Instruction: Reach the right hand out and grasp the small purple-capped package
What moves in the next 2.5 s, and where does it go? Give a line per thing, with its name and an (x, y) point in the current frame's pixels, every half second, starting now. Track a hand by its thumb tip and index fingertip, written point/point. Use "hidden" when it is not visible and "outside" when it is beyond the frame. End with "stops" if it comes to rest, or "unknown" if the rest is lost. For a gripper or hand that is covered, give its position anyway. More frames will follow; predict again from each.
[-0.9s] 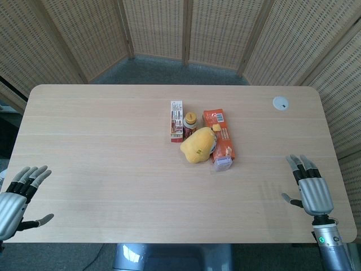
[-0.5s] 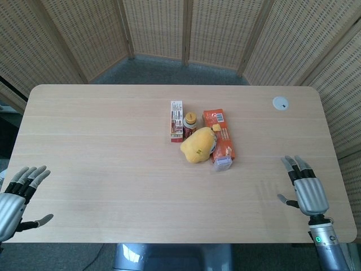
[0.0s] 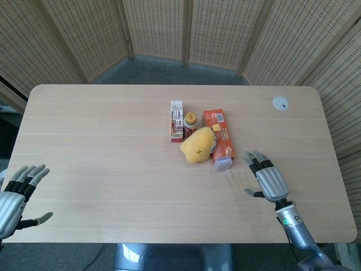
small purple-capped package: (223, 164) (223, 164) (223, 164) (224, 172) (224, 167) (222, 163)
right robot hand: (245, 190)/(244, 157) (228, 187)/(224, 156) (224, 182)/(220, 154) (222, 178)/(224, 165) (221, 175)/(225, 161) (219, 172)/(225, 159)

